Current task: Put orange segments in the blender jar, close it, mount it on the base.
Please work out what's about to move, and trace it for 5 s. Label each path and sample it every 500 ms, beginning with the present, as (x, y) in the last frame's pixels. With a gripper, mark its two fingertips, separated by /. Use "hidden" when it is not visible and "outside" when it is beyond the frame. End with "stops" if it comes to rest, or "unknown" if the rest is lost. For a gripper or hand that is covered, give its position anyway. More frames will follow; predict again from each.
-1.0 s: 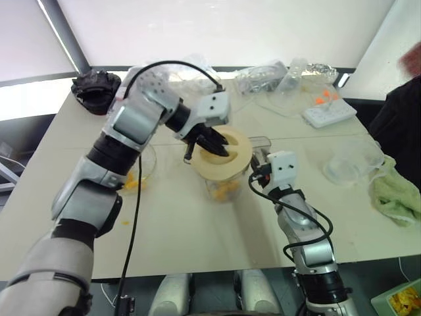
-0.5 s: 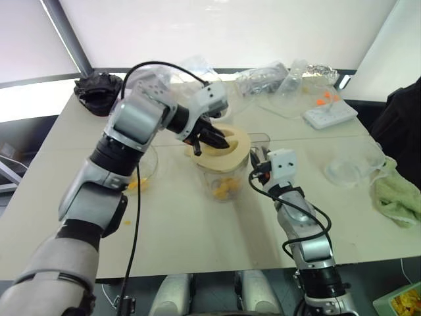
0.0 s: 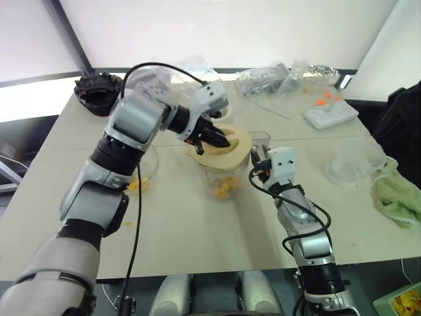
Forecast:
beige blender lid: (221, 147) (223, 147) (225, 147) (225, 144) (232, 138) (245, 109) (262, 70) (278, 30) (220, 1) (214, 13) (214, 25)
clear blender jar with orange segments: (228, 165) (230, 166) (232, 166) (232, 164) (238, 160) (248, 136) (262, 105) (275, 74) (220, 39) (213, 54) (215, 63)
left gripper: (230, 145)/(226, 137) (233, 145)/(229, 137) (236, 145)/(231, 136) (232, 145)/(222, 124) (239, 133)/(222, 117) (221, 124)/(200, 112) (204, 143)/(183, 128) (187, 162)/(166, 144) (187, 163)/(164, 147) (186, 164)/(162, 150) (185, 165)/(160, 151)
right gripper: (252, 148)/(263, 145) (254, 149)/(265, 146) (257, 150)/(267, 147) (257, 149)/(268, 146) (266, 144)/(278, 143) (277, 122)/(289, 119) (293, 93)/(304, 90) (309, 64)/(318, 61) (257, 19)/(266, 17) (247, 37)/(257, 35) (245, 50)/(254, 48)

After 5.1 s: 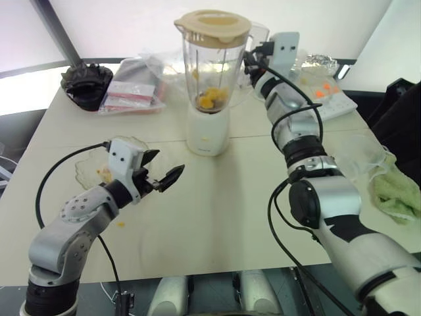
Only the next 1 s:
beige blender lid: (214, 28) (216, 38) (212, 41)
clear blender jar with orange segments: (216, 65) (216, 71) (214, 74)
right gripper: (245, 53)/(254, 51) (246, 62)/(255, 59) (243, 63)/(253, 60)

